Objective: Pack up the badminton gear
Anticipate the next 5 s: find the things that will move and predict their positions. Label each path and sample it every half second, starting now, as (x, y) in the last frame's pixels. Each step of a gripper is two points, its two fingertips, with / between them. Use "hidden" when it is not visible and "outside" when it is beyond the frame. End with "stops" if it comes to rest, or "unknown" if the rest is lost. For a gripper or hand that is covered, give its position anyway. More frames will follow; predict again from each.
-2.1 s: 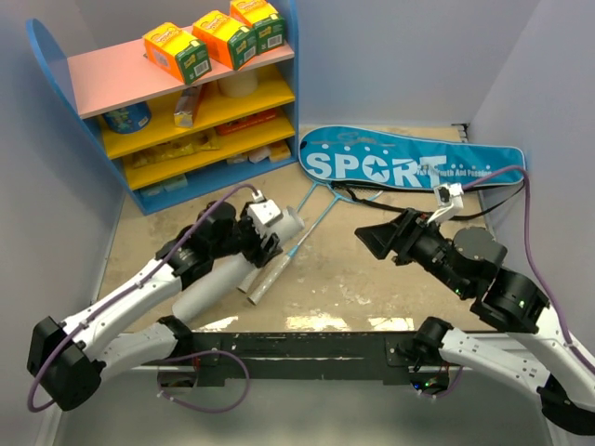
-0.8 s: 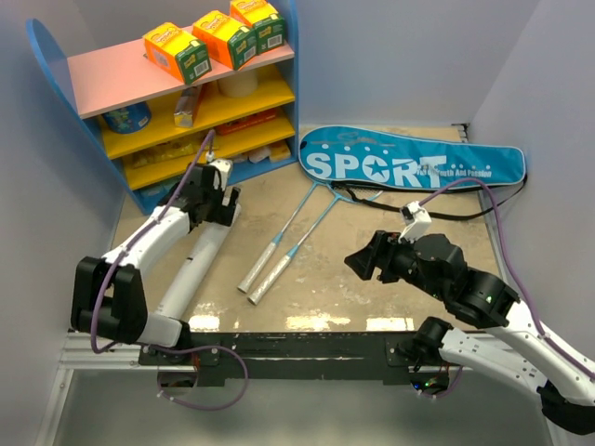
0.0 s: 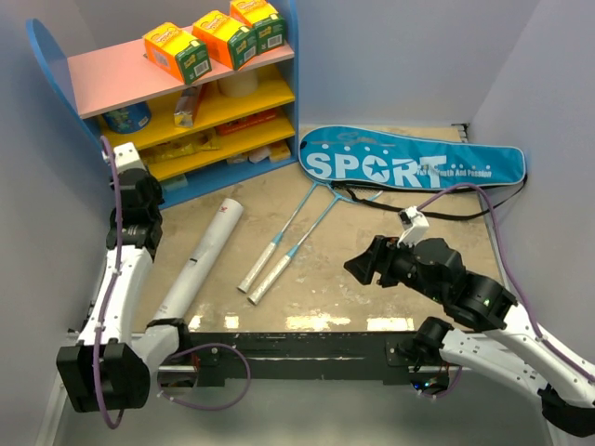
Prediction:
white shuttlecock tube: (199, 262) (199, 262) (199, 262) (199, 262) (199, 262) (199, 262) (199, 262) (199, 262) (199, 262) (178, 255) (146, 247)
blue, pink and yellow shelf unit: (182, 110) (182, 110) (181, 107) (176, 97) (171, 88) (167, 82) stops
blue SPORT racket bag: (402, 163) (402, 163) (400, 163) (396, 166) (389, 171) (385, 174) stops
robot's left gripper: (134, 191)/(146, 187) (125, 187)/(128, 185) (117, 174)/(119, 173) (110, 159)/(111, 158) (105, 136)/(105, 136) (109, 130)/(113, 129) (141, 133)/(146, 131) (232, 201)/(236, 201) (249, 244)/(253, 244) (210, 245)/(214, 245) (174, 232)/(176, 231)
robot's right gripper: (344, 264)/(365, 262) (342, 266)/(363, 264) (336, 268)/(357, 266) (331, 270)/(352, 269) (329, 275)/(351, 275) (327, 275)/(349, 276) (331, 255)/(356, 257) (327, 246)/(355, 246) (333, 253)/(360, 254) (337, 257)/(364, 258) (337, 257)/(365, 258)

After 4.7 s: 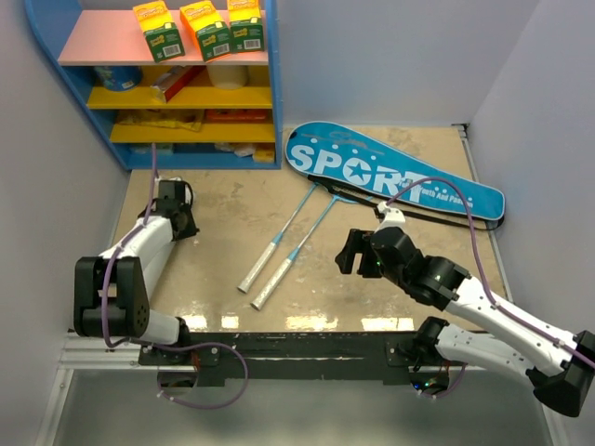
white shuttlecock tube: (160, 248) (133, 246) (106, 243) (100, 242) stops
blue SPORT racket bag: (385, 174) (385, 174) (385, 174) (385, 174) (385, 174) (387, 170) (386, 172) (382, 191) (365, 223) (367, 251) (380, 264)
robot's left gripper: (185, 234)/(189, 233) (183, 217)/(185, 216) (228, 222)/(231, 222) (250, 235)/(253, 235) (255, 238)/(258, 239) (255, 239)/(258, 240) (252, 239)/(256, 240) (250, 235)/(253, 236) stops
robot's right gripper: (336, 258)/(363, 259) (344, 234)/(374, 239) (366, 208)/(395, 210) (382, 208)/(406, 200) (388, 199)/(405, 192) (395, 195)/(395, 195) (396, 174)/(396, 174) (388, 154)/(388, 154) (371, 162)/(371, 162) (370, 246)/(371, 249) (358, 225)/(373, 234)

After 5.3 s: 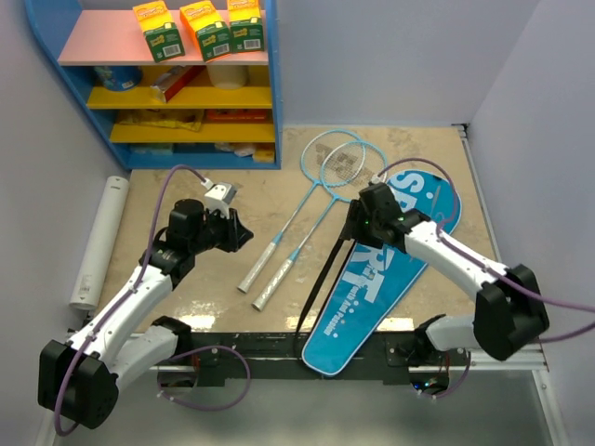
blue SPORT racket bag: (380, 264) (380, 264) (379, 264) (375, 262) (363, 261) (326, 237) (291, 215) (281, 213) (301, 237) stops
robot's right gripper: (342, 236)/(360, 241) (350, 255)/(370, 257) (342, 256)/(361, 258) (350, 256)/(350, 256) (343, 247)/(343, 247) (321, 203)/(321, 203) (289, 200)/(289, 200) (281, 232)/(284, 233) (288, 226)/(302, 230) (329, 277)/(347, 278) (326, 256)/(344, 259)

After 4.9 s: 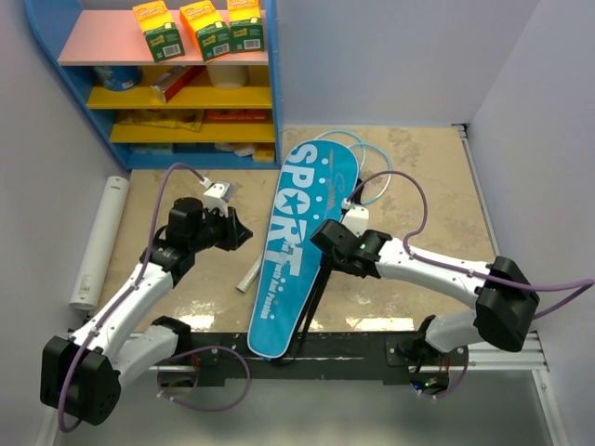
robot's left gripper: (249, 232)/(252, 233) (260, 241)/(263, 243) (258, 242)/(262, 244) (258, 243)/(262, 245) (268, 255)/(272, 257) (275, 258)/(298, 276) (292, 256)/(311, 275) (293, 264)/(315, 283) (273, 263)/(287, 271) (278, 265)/(280, 266) (276, 264)/(280, 266)
robot's right gripper: (329, 258)/(347, 261) (315, 257)/(328, 259) (312, 261)/(325, 263) (317, 263)/(317, 263) (315, 256)/(315, 256) (305, 250)/(305, 250) (309, 247)/(309, 247) (308, 239)/(308, 239) (306, 237)/(306, 237) stops

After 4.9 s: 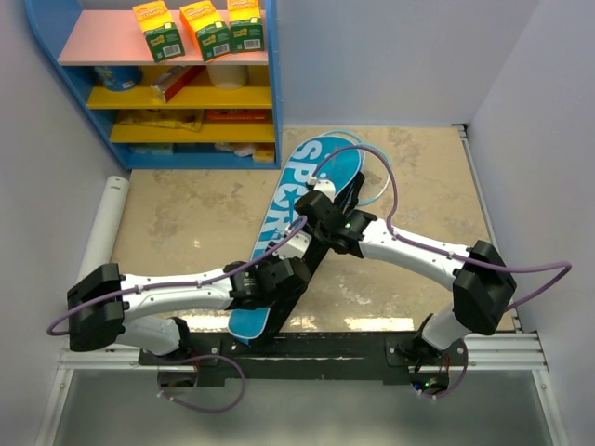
blue SPORT racket bag: (297, 230) (291, 225) (281, 209) (268, 201) (259, 188) (251, 182) (249, 181) (254, 189) (261, 203) (286, 212) (296, 214)
blue badminton racket: (303, 204) (303, 204) (303, 204) (303, 204) (303, 204) (303, 204) (303, 204) (307, 207) (336, 214) (362, 216) (368, 216)
blue badminton racket: (322, 218) (322, 218) (322, 218) (322, 218) (322, 218) (322, 218) (322, 218) (327, 221) (358, 226) (387, 225) (394, 225)
robot's left gripper: (272, 262)/(285, 269) (272, 261)/(273, 261) (242, 205)/(242, 205) (222, 183)/(222, 183) (214, 157)/(214, 157) (200, 134)/(201, 133) (202, 136)/(202, 136) (205, 148)/(206, 148) (215, 178)/(216, 178) (248, 219)/(248, 219) (260, 218)/(261, 218)
robot's right gripper: (303, 237)/(303, 237) (299, 236)/(313, 235) (333, 223)/(350, 225) (333, 245)/(342, 246) (330, 237)/(330, 237) (299, 233)/(299, 233) (270, 242)/(270, 242) (267, 250)/(267, 250) (326, 242)/(326, 242) (372, 238)/(372, 238) (374, 228)/(386, 232)

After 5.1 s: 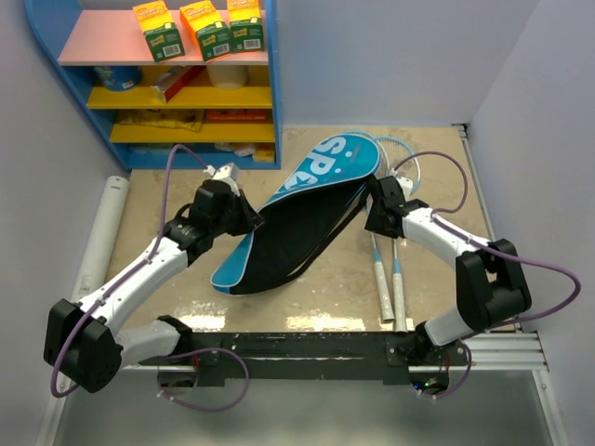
blue SPORT racket bag: (297, 215) (297, 215) (297, 215) (297, 213) (303, 209) (315, 192) (321, 184) (322, 184) (319, 192) (309, 208) (301, 219)
blue badminton racket: (368, 216) (368, 216) (368, 216) (368, 216) (338, 209) stops
blue badminton racket: (394, 225) (394, 225) (394, 225) (394, 225) (397, 223) (396, 221) (382, 237) (366, 264) (346, 265) (332, 243) (325, 226)
robot's left gripper: (261, 219)/(262, 219) (262, 220)/(263, 220) (263, 220)/(263, 220) (264, 219)/(264, 219) (270, 218)/(271, 218) (289, 198)/(290, 198) (296, 189)/(296, 189) (298, 187)/(298, 187) (295, 204)/(295, 204) (292, 237)/(292, 237) (287, 255)/(287, 255)
robot's right gripper: (373, 227)/(385, 231) (368, 229)/(379, 232) (394, 220)/(406, 225) (390, 226)/(401, 230) (395, 223)/(395, 223) (406, 213)/(406, 213) (378, 243)/(378, 243) (365, 270)/(365, 270) (348, 268)/(348, 268) (333, 238)/(333, 238) (317, 225)/(327, 226)

